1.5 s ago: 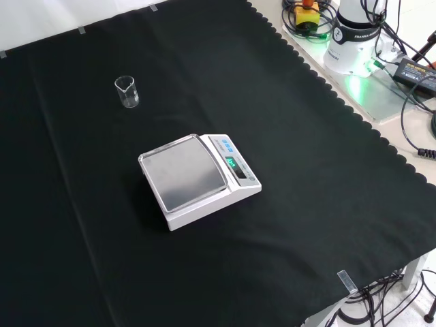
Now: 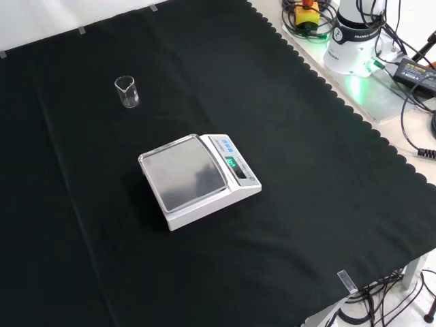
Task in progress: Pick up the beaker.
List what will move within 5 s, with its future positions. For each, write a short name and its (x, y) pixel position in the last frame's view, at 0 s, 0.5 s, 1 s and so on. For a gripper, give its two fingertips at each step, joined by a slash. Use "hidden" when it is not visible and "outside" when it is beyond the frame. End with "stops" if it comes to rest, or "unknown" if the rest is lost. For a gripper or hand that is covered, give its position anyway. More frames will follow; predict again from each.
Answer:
robot gripper: outside outside (93, 22)/(142, 42) (88, 34)/(134, 52) (82, 48)/(124, 66) (84, 61)/(125, 77) (91, 72)/(131, 87) (97, 84)/(138, 96) (107, 90)/(142, 99) (117, 90)/(143, 96) (123, 90)/(144, 96)

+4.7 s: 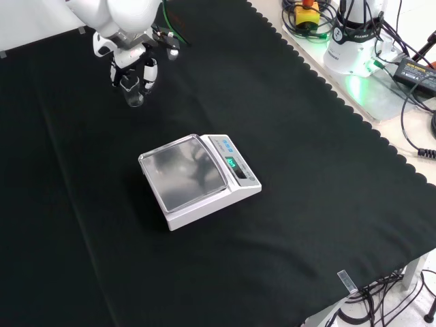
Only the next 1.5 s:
clear glass beaker: (132, 91) (134, 91) (132, 85) (130, 74)
robot gripper: (121, 89)/(144, 95) (125, 91)/(144, 97) (123, 85)/(143, 91) (121, 74)/(142, 79)

